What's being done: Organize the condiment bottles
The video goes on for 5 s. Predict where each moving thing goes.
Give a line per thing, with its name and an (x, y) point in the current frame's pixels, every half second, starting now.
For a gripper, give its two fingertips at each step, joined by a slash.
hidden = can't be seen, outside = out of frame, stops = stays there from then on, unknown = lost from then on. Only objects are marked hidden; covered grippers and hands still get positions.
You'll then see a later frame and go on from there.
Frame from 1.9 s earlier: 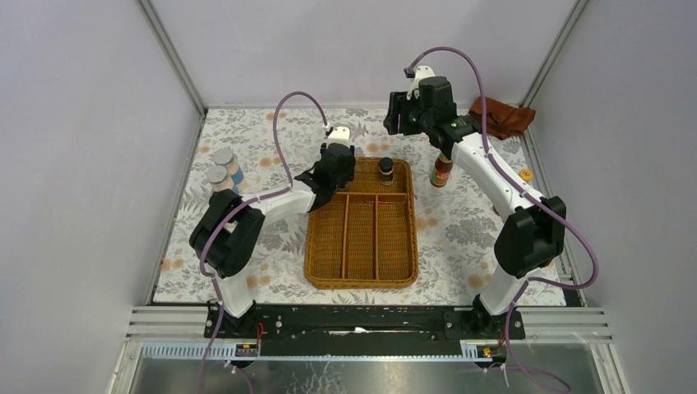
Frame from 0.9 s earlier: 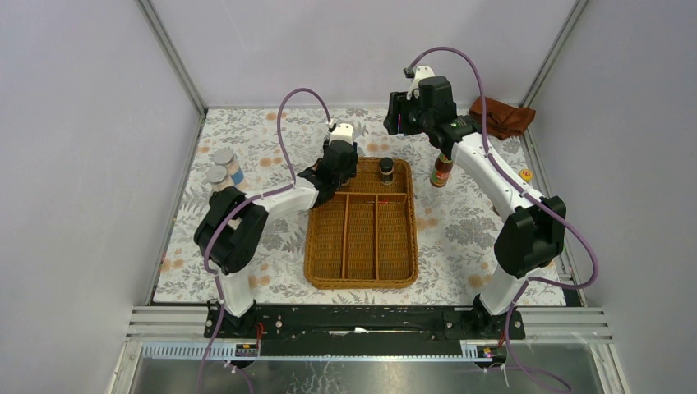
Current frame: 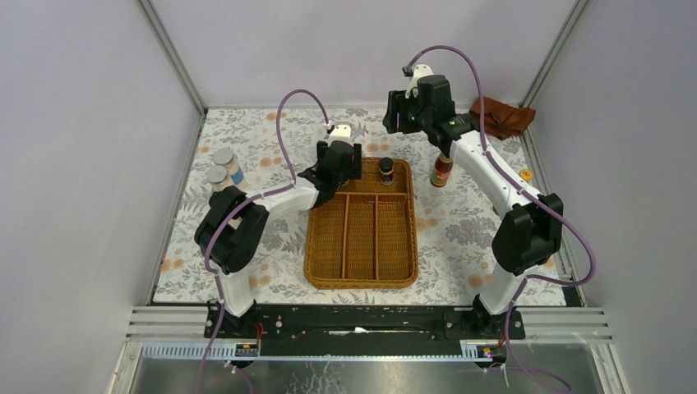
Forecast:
silver-lidded shaker with blue label: (228, 165) (228, 165) (228, 165) (228, 165) (228, 165) (228, 165) (228, 165) (230, 165) (232, 164) (236, 160) (256, 147)
robot's left gripper: (331, 161)/(354, 162) (317, 129)/(346, 128) (269, 125)/(299, 117) (233, 146)/(261, 135) (205, 156)/(229, 140) (205, 159)/(229, 143) (209, 161)/(231, 148) (215, 162)/(231, 153) (216, 162)/(232, 153) (214, 151)/(230, 141) (224, 135)/(240, 125)
robot's right gripper: (384, 122)/(403, 119) (382, 113)/(401, 110) (382, 121)/(401, 119) (382, 125)/(400, 123) (382, 133)/(400, 130) stops

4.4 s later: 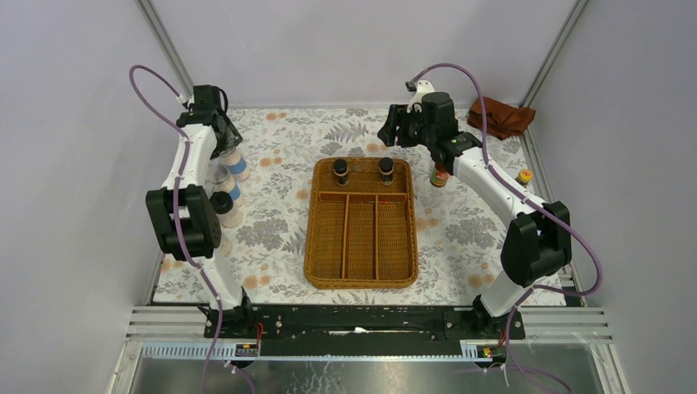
silver-lidded shaker with blue label: (233, 162) (253, 149) (273, 136) (297, 136) (328, 160) (346, 186) (353, 209) (362, 206) stops
robot's left gripper: (215, 153)/(230, 143) (221, 136)/(237, 125) (252, 128)/(269, 120) (282, 120)/(301, 116) (308, 137)/(328, 138) (332, 167)/(351, 174) (347, 193)/(364, 203) (359, 191)/(375, 202) (359, 193)/(375, 204) (360, 192)/(375, 203) (356, 188)/(371, 199)
robot's right gripper: (379, 134)/(396, 132) (379, 131)/(396, 130) (382, 132)/(399, 130) (388, 127)/(406, 126) (394, 122)/(413, 121) (404, 117)/(424, 117) (415, 108)/(435, 109) (423, 103)/(443, 106) stops

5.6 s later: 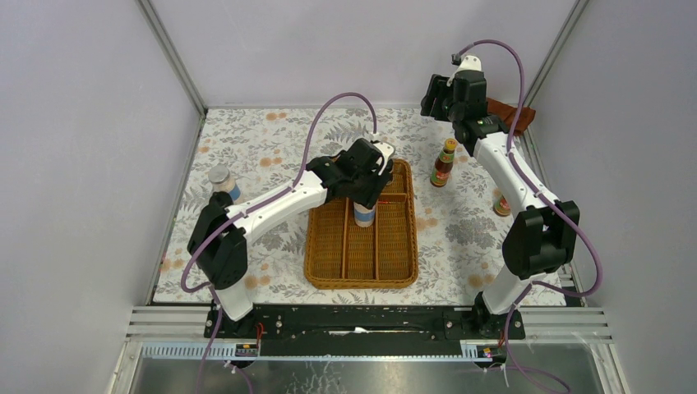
robot's left gripper: (357, 190)/(373, 200) (356, 191)/(373, 200) (353, 189)/(370, 198) (354, 190)/(370, 199) (353, 191)/(373, 201) (352, 187)/(375, 198) (327, 118)/(357, 121) (234, 132)/(261, 123) (211, 158)/(236, 146) (204, 175)/(228, 159) (208, 180)/(230, 163)

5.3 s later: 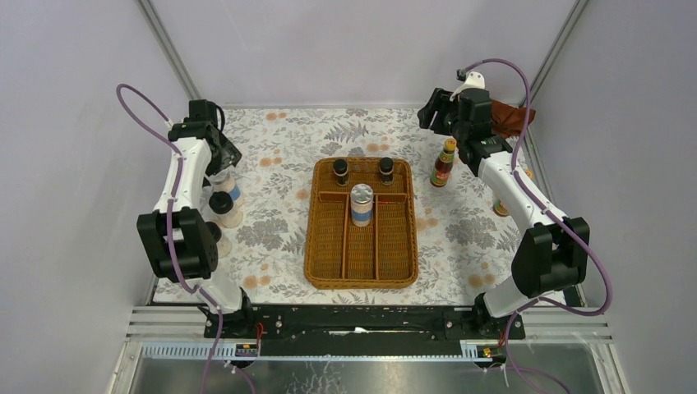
silver-lidded shaker with blue label: (223, 183) (223, 183) (225, 184) (228, 185) (241, 176) (269, 160) (302, 157) (326, 177) (332, 205) (342, 235) (352, 243)
robot's left gripper: (208, 182)/(230, 165) (209, 184)/(230, 166) (210, 183)/(229, 167) (212, 181)/(227, 169) (225, 173)/(240, 161) (254, 153)/(271, 145) (288, 146)/(307, 144) (315, 165)/(335, 170) (319, 189)/(338, 197) (334, 219)/(351, 232) (344, 229)/(361, 242)
robot's right gripper: (419, 113)/(438, 116) (419, 113)/(438, 116) (418, 116)/(436, 119) (418, 113)/(436, 116) (418, 108)/(436, 111) (419, 110)/(437, 113) (421, 108)/(440, 111) (426, 107)/(445, 109) stops

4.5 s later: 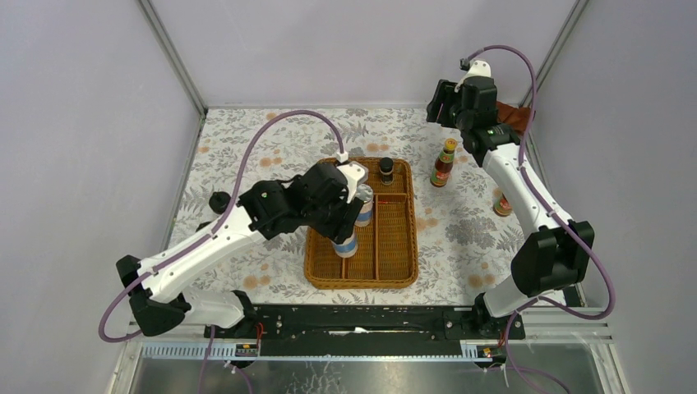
silver-lidded shaker with blue label: (343, 237) (353, 244) (358, 244) stops
robot's left gripper: (334, 220)/(351, 233) (345, 229)/(362, 242) (353, 229)/(369, 242) (355, 230)/(371, 244) (356, 231)/(372, 245) (356, 232)/(371, 245) (353, 229)/(372, 246) (350, 225)/(371, 243) (355, 209)/(378, 226) (344, 180)/(374, 194) (317, 175)/(353, 185)
robot's right gripper: (429, 107)/(449, 110) (430, 106)/(451, 109) (432, 106)/(453, 109) (433, 106)/(454, 109) (434, 106)/(455, 109) (434, 106)/(455, 108) (435, 106)/(455, 108) (435, 106)/(455, 108) (436, 95)/(457, 98) (441, 89)/(464, 90) (466, 93)/(491, 97)

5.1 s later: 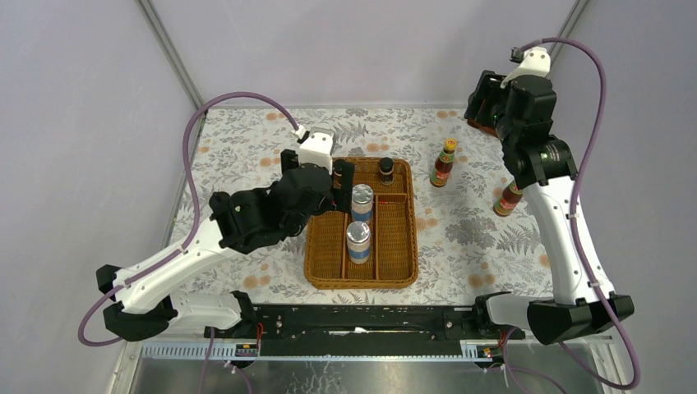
robot's left gripper: (314, 176)/(351, 185) (314, 189)/(350, 195) (304, 189)/(339, 194) (302, 187)/(337, 192) (300, 182)/(334, 186) (298, 179)/(332, 183) (296, 176)/(330, 179) stops
robot's right gripper: (472, 96)/(497, 101) (501, 133)/(529, 142) (502, 165)/(530, 177) (511, 174)/(538, 190) (514, 173)/(538, 190) (515, 170)/(537, 186) (513, 170)/(533, 184) (515, 172)/(531, 183) (518, 171)/(533, 182) stops

